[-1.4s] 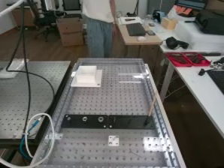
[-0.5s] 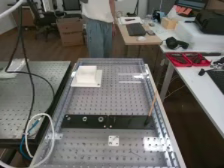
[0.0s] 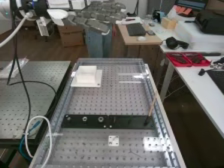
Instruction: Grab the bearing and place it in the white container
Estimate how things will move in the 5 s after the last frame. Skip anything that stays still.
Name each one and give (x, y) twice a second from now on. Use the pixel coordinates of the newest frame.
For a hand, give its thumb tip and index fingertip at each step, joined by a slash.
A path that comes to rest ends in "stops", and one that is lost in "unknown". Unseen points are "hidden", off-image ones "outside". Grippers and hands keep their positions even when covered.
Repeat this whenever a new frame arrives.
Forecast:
five-fingered robot hand: (95, 13)/(114, 4) (91, 41)/(110, 36) (87, 69)/(105, 68) (85, 94)/(102, 96) (91, 103)/(103, 103) (96, 110)/(105, 110) (98, 115)/(107, 114) (98, 117)/(108, 116) (98, 118)/(106, 117) stops
human hand, black glove on the left: outside outside outside (101, 13)/(106, 13) (104, 16)/(109, 16) (105, 19)/(111, 19) (106, 22)/(111, 22) (106, 24)/(111, 23) (106, 25)/(111, 25) stops
human hand, bare on the right: (113, 33)/(114, 36) (110, 33)/(111, 37) (107, 34)/(108, 38) (104, 34)/(106, 39) (104, 35)/(106, 39) (104, 36)/(106, 40) stops

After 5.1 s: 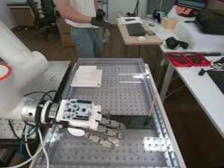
five-fingered robot hand: (98, 119)/(106, 118) (98, 119)/(106, 118) (98, 119)/(105, 119) (98, 119)/(105, 119) (98, 119)/(104, 119) (98, 119)/(104, 119) (98, 119)/(104, 119) (98, 119)/(104, 119) (98, 119)/(104, 118) (99, 117)/(105, 116) (98, 109)/(105, 109)
human hand, black glove on the left: (106, 26)/(111, 26) (106, 26)/(110, 26) (106, 27)/(110, 26) (106, 27)/(110, 26) (106, 27)/(110, 26) (106, 27)/(110, 26) (106, 27)/(110, 26) (106, 27)/(110, 26) (107, 26)/(111, 25) (107, 24)/(112, 23) (107, 20)/(111, 20)

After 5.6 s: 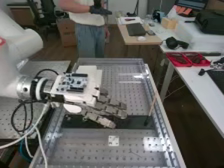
five-fingered robot hand: (97, 98)/(103, 98) (94, 78)/(100, 77) (90, 65)/(95, 64) (85, 53)/(90, 52) (88, 61)/(93, 61) (88, 66)/(93, 66) (86, 69)/(92, 69) (84, 68)/(97, 64) (88, 46)/(107, 40) (95, 24)/(115, 18) (100, 20)/(120, 14)
human hand, black glove on the left: (105, 14)/(110, 13) (103, 4)/(107, 4) (101, 3)/(105, 2) (99, 3)/(103, 2) (98, 6)/(103, 6) (97, 8)/(102, 7) (97, 9)/(101, 9) (97, 6)/(103, 6) outside outside outside
human hand, bare on the right: (106, 36)/(107, 40) (107, 35)/(108, 39) (108, 34)/(109, 38) (110, 33)/(111, 37) (110, 33)/(111, 37) (110, 32)/(112, 37) (111, 32)/(112, 36) (113, 27)/(116, 30) (122, 28)/(128, 29) (128, 30)/(135, 30) (128, 29)/(136, 29)

